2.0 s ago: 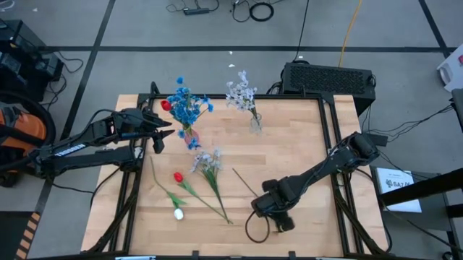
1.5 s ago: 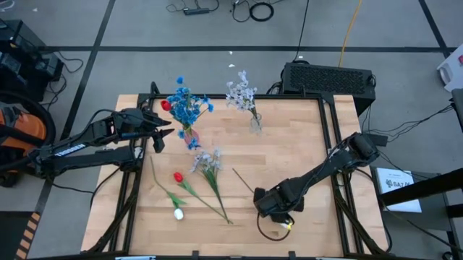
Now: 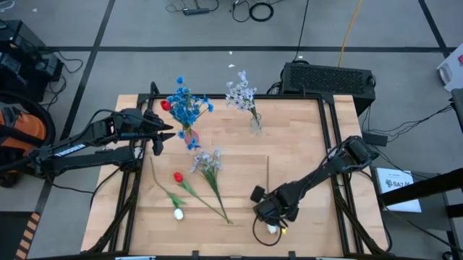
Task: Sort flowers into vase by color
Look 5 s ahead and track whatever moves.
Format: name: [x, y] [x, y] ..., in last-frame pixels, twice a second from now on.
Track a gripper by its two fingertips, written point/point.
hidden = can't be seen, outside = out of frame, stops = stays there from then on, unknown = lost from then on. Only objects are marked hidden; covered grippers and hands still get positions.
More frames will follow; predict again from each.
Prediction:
white tulip: [270, 199] [266, 189] [261, 159] [273, 132] [282, 104] [280, 85] [271, 88] [263, 94] [259, 98] [256, 103] [255, 105]
robot's right gripper: [269, 207]/[269, 207] [262, 194]/[262, 194] [252, 152]/[252, 152] [286, 121]/[286, 121] [285, 99]/[285, 99] [280, 83]/[280, 83] [270, 87]/[270, 87] [263, 89]/[263, 89] [256, 102]/[256, 102] [255, 104]/[257, 101] [267, 100]/[270, 94]

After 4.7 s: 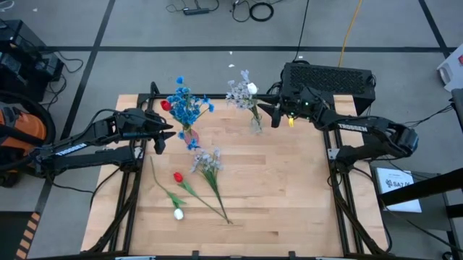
pale lavender flower bunch: [211, 177] [211, 177] [211, 177] [211, 177] [211, 177] [211, 177] [211, 177] [211, 176] [212, 175] [231, 167] [255, 154]
robot's right gripper: [257, 104]/[259, 98] [269, 103]/[271, 99] [235, 133]/[236, 132] [231, 159]/[231, 159] [219, 177]/[219, 177] [215, 179]/[221, 177] [211, 187]/[220, 182] [213, 190]/[220, 184] [217, 190]/[222, 184] [237, 181]/[238, 181] [266, 167]/[266, 167]

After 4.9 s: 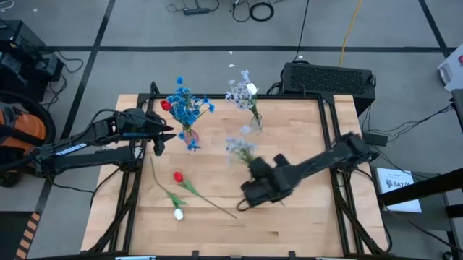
pale lavender flower bunch: [250, 160] [268, 132] [279, 101] [274, 90] [270, 81] [264, 85] [259, 89] [256, 90] [252, 91] stops
robot's right gripper: [259, 169]/[259, 169] [268, 149]/[268, 149] [280, 110]/[280, 110] [274, 94]/[274, 94] [262, 93]/[262, 93] [260, 96]/[260, 96] [258, 99]/[258, 99] [256, 102]/[256, 100] [256, 105]/[258, 99] [271, 101]/[275, 94] [271, 114]/[272, 112]

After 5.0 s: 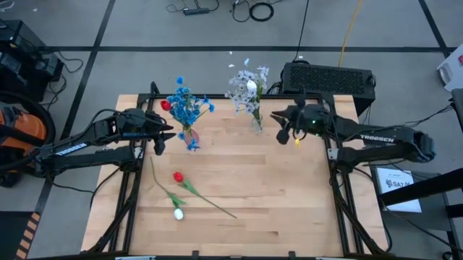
red tulip: [200, 194] [200, 194] [200, 194] [200, 194] [200, 194] [208, 192] [218, 189] [228, 186] [239, 188] [251, 192] [259, 188]
robot's left gripper: [173, 128]/[175, 134] [172, 133]/[173, 139] [173, 154]/[172, 161] [166, 160]/[166, 167] stops
robot's right gripper: [270, 115]/[271, 113] [251, 136]/[251, 136] [238, 167]/[238, 167] [213, 183]/[213, 183] [195, 191]/[195, 191] [192, 194]/[195, 187] [196, 194]/[199, 188] [219, 187]/[219, 187] [243, 185]/[244, 185] [248, 190]/[248, 190] [255, 184]/[255, 184]

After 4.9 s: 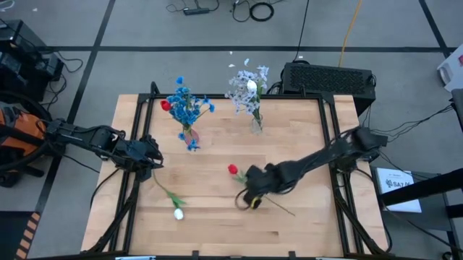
red tulip: [258, 190] [262, 182] [265, 178] [265, 178] [265, 178] [265, 178] [268, 174] [273, 170] [285, 173] [274, 160] [270, 157]
robot's left gripper: [163, 160]/[163, 166] [167, 159]/[167, 166] [167, 159]/[168, 165] [170, 152]/[171, 159] [169, 154]/[171, 160] [169, 153]/[171, 159] [173, 151]/[174, 157] [174, 145]/[178, 152] [174, 138]/[180, 146] [179, 135]/[185, 142] [176, 126]/[183, 133]
robot's right gripper: [253, 188]/[253, 188] [262, 176]/[262, 176] [260, 173]/[263, 167] [255, 170]/[257, 163] [254, 174]/[258, 165] [257, 179]/[260, 170] [259, 176]/[259, 175] [268, 168]/[268, 168] [278, 176]/[278, 176] [266, 157]/[266, 157] [264, 155]/[264, 155]

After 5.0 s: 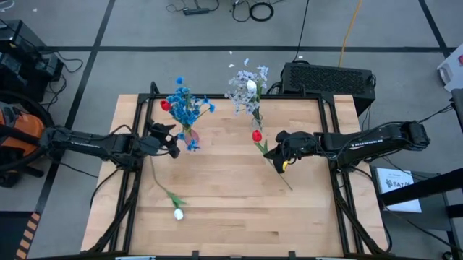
red tulip: [270, 157] [260, 142] [254, 135] [239, 125] [216, 122] [205, 127] [194, 126] stops
robot's left gripper: [176, 126]/[183, 133] [179, 124]/[185, 130] [182, 123]/[188, 130] [184, 118]/[191, 124] [184, 118]/[191, 124] [184, 118]/[191, 124] [185, 117]/[191, 124] [187, 120]/[190, 123] stops
robot's right gripper: [264, 155]/[264, 155] [256, 144]/[256, 144] [254, 134]/[254, 134] [237, 132]/[237, 132] [212, 123]/[212, 123] [202, 128]/[202, 128] [189, 120]/[189, 120] stops

